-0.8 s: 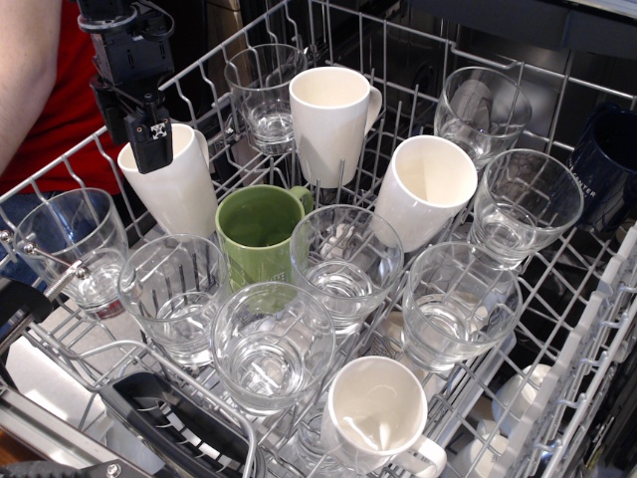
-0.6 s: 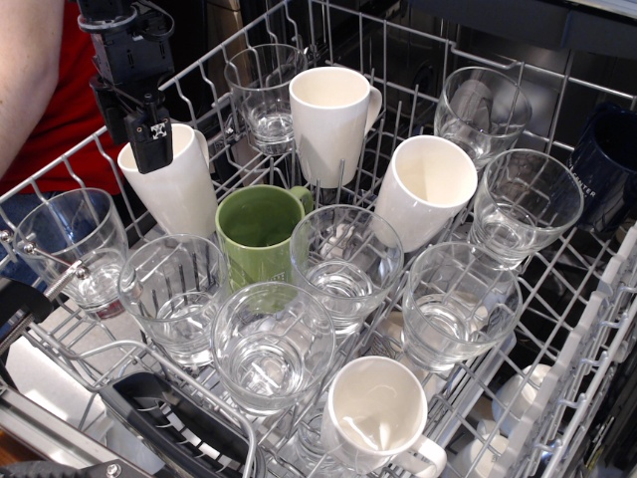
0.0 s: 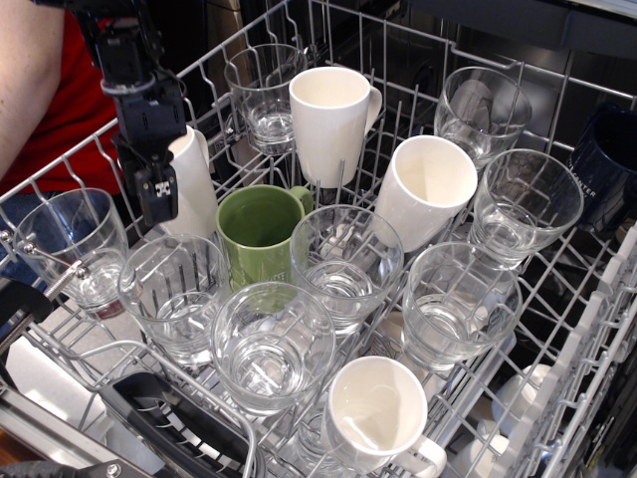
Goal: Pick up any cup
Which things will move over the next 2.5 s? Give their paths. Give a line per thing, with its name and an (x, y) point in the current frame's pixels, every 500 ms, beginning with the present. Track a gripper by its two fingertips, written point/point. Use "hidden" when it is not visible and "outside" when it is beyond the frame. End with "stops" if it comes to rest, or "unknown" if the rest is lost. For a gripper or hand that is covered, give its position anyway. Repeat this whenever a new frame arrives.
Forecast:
clear drinking glass: (176, 298) (176, 298) (176, 298) (179, 298) (182, 277) (173, 225)
black robot gripper: (161, 219)/(135, 193) (172, 249)/(153, 222) (181, 269)/(168, 246) (183, 273)/(177, 261) (175, 249)/(171, 240) (165, 192)/(161, 184)

